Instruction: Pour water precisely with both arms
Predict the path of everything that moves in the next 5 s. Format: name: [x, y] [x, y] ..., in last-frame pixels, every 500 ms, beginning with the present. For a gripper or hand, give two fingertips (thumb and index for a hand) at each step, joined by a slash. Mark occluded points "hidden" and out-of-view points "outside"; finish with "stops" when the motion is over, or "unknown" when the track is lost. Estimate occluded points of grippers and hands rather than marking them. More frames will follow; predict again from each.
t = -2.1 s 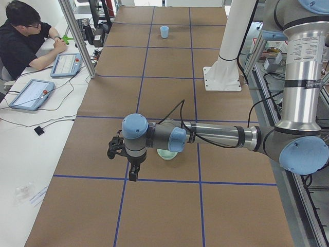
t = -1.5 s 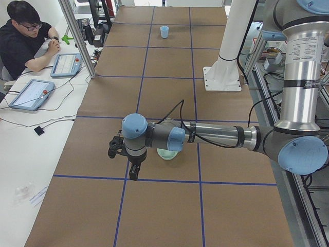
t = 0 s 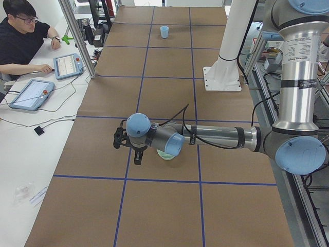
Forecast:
pale green bowl: [168, 152] [168, 152] [168, 152] hidden hidden hidden [149, 97] [151, 80] [153, 71] [152, 74] [152, 75]
hand on the right: [48, 67]/[53, 70] [43, 70]/[47, 72] [41, 68]/[45, 71] [46, 59]/[51, 61] [52, 49]/[57, 50] [54, 44]/[59, 45] stops
robot's left gripper: [139, 160]/[142, 143] [154, 162]/[155, 146] [161, 162]/[163, 147] [166, 164]/[167, 150] [167, 156]/[167, 154] [163, 136]/[163, 136] [151, 93]/[151, 92] [157, 75]/[157, 75] [157, 77]/[157, 77] [156, 78]/[156, 78] [155, 80]/[154, 77]

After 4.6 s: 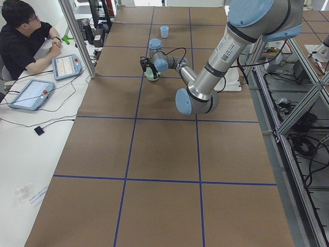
hand on the left: [53, 44]/[58, 47] [53, 44]/[58, 47] [53, 44]/[58, 47] [53, 44]/[58, 47] [53, 44]/[58, 47] [53, 44]/[57, 47] [53, 43]/[57, 47] [52, 43]/[57, 46] [38, 32]/[39, 31] [28, 24]/[26, 20] [30, 25]/[28, 21]
robot's left gripper: [156, 79]/[156, 79] [156, 79]/[154, 74] [154, 70]/[151, 61] [155, 72]/[151, 62] [154, 76]/[150, 66] [157, 86]/[155, 76] [158, 89]/[156, 80] [158, 92]/[157, 83] [158, 94]/[156, 84] stops
robot's right gripper: [163, 3]/outside [162, 3]/outside [162, 4]/[163, 0] [167, 9]/[169, 4] [170, 14]/[173, 10] [171, 24]/[173, 20] [171, 32]/[173, 26] [169, 33]/[171, 27] [167, 33]/[169, 27] [166, 34]/[168, 28] [165, 36]/[167, 29]

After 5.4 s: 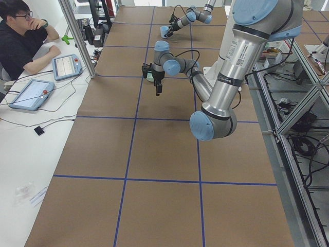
light blue cup: [164, 32] [164, 32] [164, 32] [164, 32] [164, 32] [162, 30] [160, 29] [157, 28] [154, 29] [150, 30] [151, 36]
robot's left gripper: [158, 96]/[156, 87] [158, 96]/[156, 87] [158, 96]/[156, 87] [158, 96]/[156, 87] [158, 95]/[156, 87] [158, 96]/[156, 87] [158, 96]/[156, 87] [158, 95]/[156, 86] [158, 95]/[156, 86] [157, 94]/[155, 85] [150, 99]/[151, 89]
robot's right gripper: [165, 36]/[167, 30] [165, 37]/[167, 30] [165, 37]/[167, 31] [165, 37]/[166, 31] [165, 37]/[166, 30] [164, 36]/[166, 29] [162, 35]/[163, 30] [157, 30]/[158, 26] [152, 29]/[152, 24] [150, 32]/[147, 28] [152, 44]/[147, 40]

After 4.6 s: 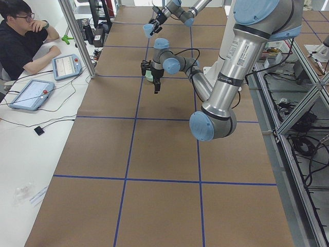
light blue cup: [149, 30] [153, 38] [157, 46] [161, 54] [161, 59] [160, 62] hidden hidden hidden hidden hidden
hand on the left: [32, 27]/[30, 23] [32, 27]/[33, 26] [32, 27]/[36, 29] [32, 27]/[39, 33] [31, 27]/[38, 33] [29, 27]/[35, 32] [28, 25]/[30, 28] [28, 24]/[26, 26] [30, 27]/[29, 29] [31, 28]/[30, 31] [32, 28]/[31, 32]
robot's left gripper: [156, 94]/[155, 85] [149, 103]/[150, 93] [146, 109]/[148, 99] [145, 111]/[148, 101] [145, 112]/[147, 103] [145, 113]/[147, 104] stops
robot's right gripper: [150, 35]/[147, 31] [154, 48]/[149, 44] [162, 57]/[157, 53] [166, 60]/[160, 55] [166, 64]/[161, 60] [165, 66]/[159, 61] [164, 65]/[157, 60] [162, 64]/[155, 59] stops

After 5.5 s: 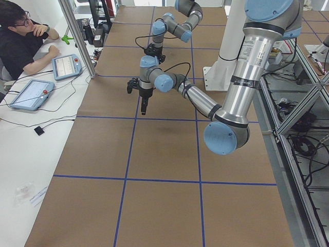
light blue cup: hidden hidden [146, 32] [143, 14] [151, 7] [155, 12] [156, 16] [156, 19] [157, 23] stops
robot's right gripper: [160, 64]/[154, 59] [159, 57]/[154, 53] [147, 37]/[146, 33] [142, 18]/[145, 15] [150, 12]/[154, 7] [153, 14]/[158, 10] [155, 22]/[159, 18] [157, 25]/[161, 21] [156, 27]/[161, 23] stops

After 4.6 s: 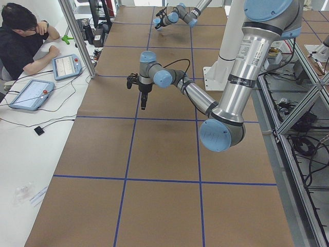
robot's left gripper: [143, 110]/[145, 100] [143, 110]/[145, 100] [143, 110]/[145, 100] [143, 110]/[145, 100] [143, 110]/[145, 100] [143, 110]/[145, 100] [142, 106]/[144, 97] [146, 84]/[145, 74] [151, 79]/[149, 70] [153, 84]/[152, 75] [155, 84]/[154, 77]
robot's right gripper: [156, 28]/[161, 24] [157, 27]/[161, 23] [156, 28]/[161, 23] [156, 28]/[162, 23] [158, 27]/[164, 22] [162, 26]/[168, 21] [164, 20]/[170, 13] [157, 11]/[160, 3] [152, 7]/outside [149, 5]/outside [149, 4]/outside

